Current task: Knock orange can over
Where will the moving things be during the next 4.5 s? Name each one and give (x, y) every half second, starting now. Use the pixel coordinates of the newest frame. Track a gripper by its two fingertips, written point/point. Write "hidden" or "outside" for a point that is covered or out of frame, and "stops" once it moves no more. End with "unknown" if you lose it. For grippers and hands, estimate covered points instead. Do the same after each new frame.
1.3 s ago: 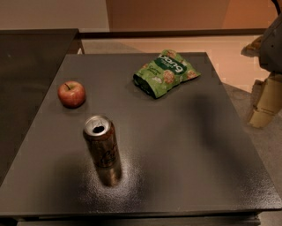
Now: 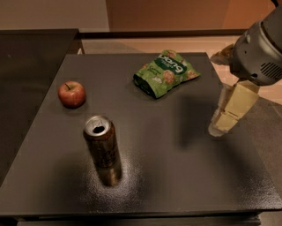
orange soda can: (101, 141) (101, 141) (101, 141) (101, 141) (101, 141) (101, 141) (100, 139) (102, 132) (105, 121) (111, 97)
robot gripper: (213, 133)/(211, 60) (182, 142)/(177, 70) (154, 148)/(147, 77) (129, 153)/(121, 83) (117, 161)/(105, 90) (108, 166)/(95, 100) (100, 153)/(90, 123) (101, 146)/(92, 116) (104, 133)/(95, 104) (109, 110)/(101, 79)

